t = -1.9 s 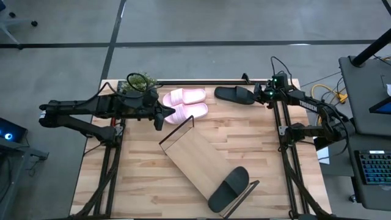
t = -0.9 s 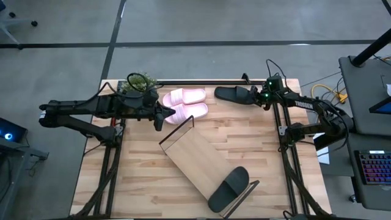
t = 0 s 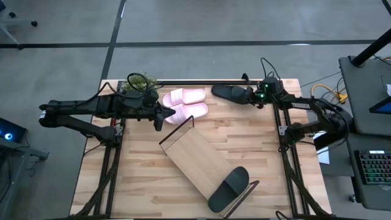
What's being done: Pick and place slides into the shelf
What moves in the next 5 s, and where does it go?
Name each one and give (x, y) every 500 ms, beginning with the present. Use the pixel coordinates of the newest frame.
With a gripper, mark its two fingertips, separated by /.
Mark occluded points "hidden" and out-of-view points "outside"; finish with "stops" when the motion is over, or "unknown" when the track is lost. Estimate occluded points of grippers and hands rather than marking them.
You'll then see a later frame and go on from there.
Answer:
black slide sandal: (232, 94) (231, 94) (230, 94) (230, 94) (230, 94) (230, 94) (233, 94) (239, 97) (243, 100) (246, 102) (248, 108)
robot's right gripper: (239, 97)/(241, 99) (233, 98)/(236, 100) (237, 99)/(239, 102) (236, 98)/(238, 100) (234, 98)/(235, 99) (235, 98)/(235, 98) (236, 95)/(236, 95) (243, 98)/(243, 98) (250, 104)/(250, 104) (253, 103)/(253, 103) (256, 108)/(256, 108)

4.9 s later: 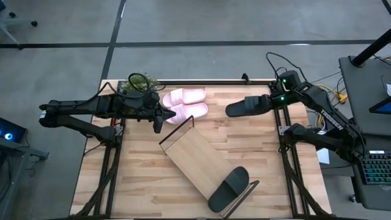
black slide sandal: (249, 106) (247, 115) (243, 126) (240, 132) (233, 143) (226, 152) (223, 157) (221, 160) (221, 165) (217, 169) (217, 171)
robot's right gripper: (256, 107)/(256, 107) (258, 113)/(258, 113) (254, 125)/(254, 125) (253, 128)/(253, 128) (243, 137)/(243, 137) (236, 145)/(236, 145) (233, 150)/(233, 150) (232, 153)/(232, 153) (233, 157)/(233, 157) (225, 162)/(225, 162) (225, 164)/(225, 164)

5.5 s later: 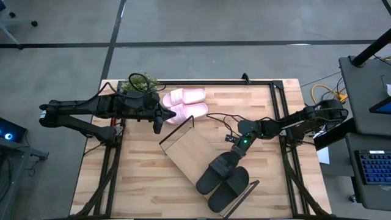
robot's right gripper: (227, 166)/(227, 166) (229, 169)/(229, 169) (229, 169)/(229, 169) (229, 169)/(230, 169) (230, 169)/(231, 169) (229, 165)/(230, 164) (230, 155)/(232, 154) (230, 148)/(231, 147) (235, 148)/(235, 147) (238, 149)/(238, 149) (238, 154)/(238, 154)

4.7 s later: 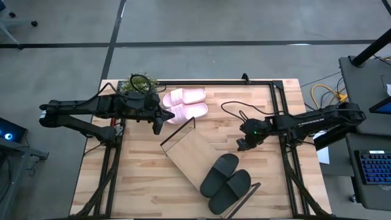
robot's left gripper: (174, 115)/(174, 115) (174, 115)/(174, 115) (174, 115)/(174, 115) (174, 115)/(174, 115) (174, 115)/(174, 115) (174, 115)/(174, 115) (174, 115)/(174, 115) (174, 115)/(174, 115) (175, 115)/(175, 115) (173, 109)/(173, 109) (167, 94)/(167, 94)
robot's right gripper: (238, 151)/(238, 151) (236, 155)/(236, 155) (237, 158)/(237, 158) (236, 158)/(236, 158) (236, 159)/(236, 159) (236, 160)/(236, 160) (235, 158)/(235, 158) (234, 151)/(234, 151) (227, 132)/(227, 132) (222, 112)/(222, 112) (224, 105)/(224, 105)

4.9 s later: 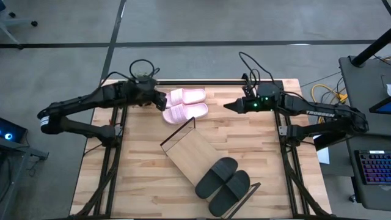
robot's left gripper: (165, 94)/(165, 94) (174, 99)/(174, 99) (175, 99)/(175, 99) (175, 100)/(175, 100) (169, 100)/(169, 100) (170, 100)/(170, 100) (171, 101)/(171, 101) (176, 100)/(176, 100) (174, 105)/(174, 105) (172, 112)/(172, 112) (171, 113)/(171, 113)

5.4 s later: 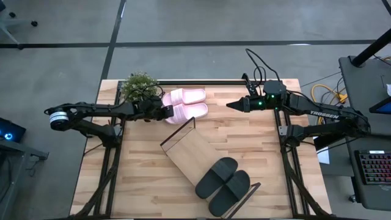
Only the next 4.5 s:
pink slide sandal: (185, 113) (185, 113) (185, 113) (186, 113) (188, 112) (190, 111) (191, 110) (193, 108) (194, 98) (190, 92)
robot's left gripper: (170, 114)/(172, 113) (171, 114)/(174, 113) (173, 115)/(176, 113) (173, 117)/(176, 115) (180, 115)/(183, 114) (183, 113)/(185, 112) (185, 113)/(185, 113) (185, 108)/(185, 108) (182, 101)/(182, 101) (178, 90)/(178, 90)

